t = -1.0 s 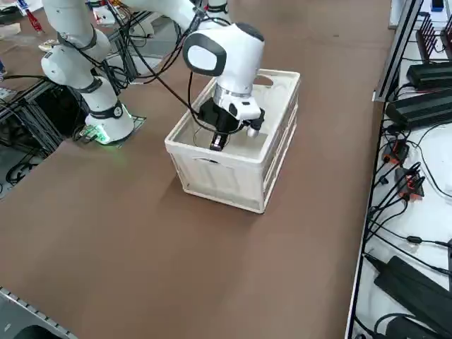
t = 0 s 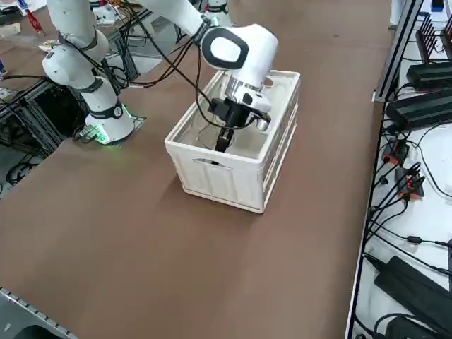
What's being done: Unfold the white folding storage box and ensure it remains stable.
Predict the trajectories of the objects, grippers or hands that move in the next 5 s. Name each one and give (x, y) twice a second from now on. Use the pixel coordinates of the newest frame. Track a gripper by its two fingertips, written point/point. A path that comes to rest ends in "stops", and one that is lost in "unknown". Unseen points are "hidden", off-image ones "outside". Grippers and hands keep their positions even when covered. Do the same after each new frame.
gripper: (215, 166)/(215, 166) (228, 134)/(228, 134) (250, 116)/(250, 116) (261, 109)/(261, 109) (265, 106)/(265, 105) (266, 106)/(266, 106) (267, 108)/(268, 107) (271, 103)/(271, 102) (273, 104)/(273, 103) (272, 106)/(272, 106) (269, 112)/(271, 108)

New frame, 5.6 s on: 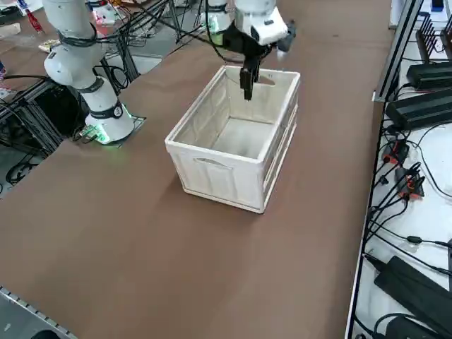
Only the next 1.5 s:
gripper: (249, 99)/(255, 83) (235, 82)/(246, 64) (218, 64)/(233, 47) (208, 57)/(224, 40)

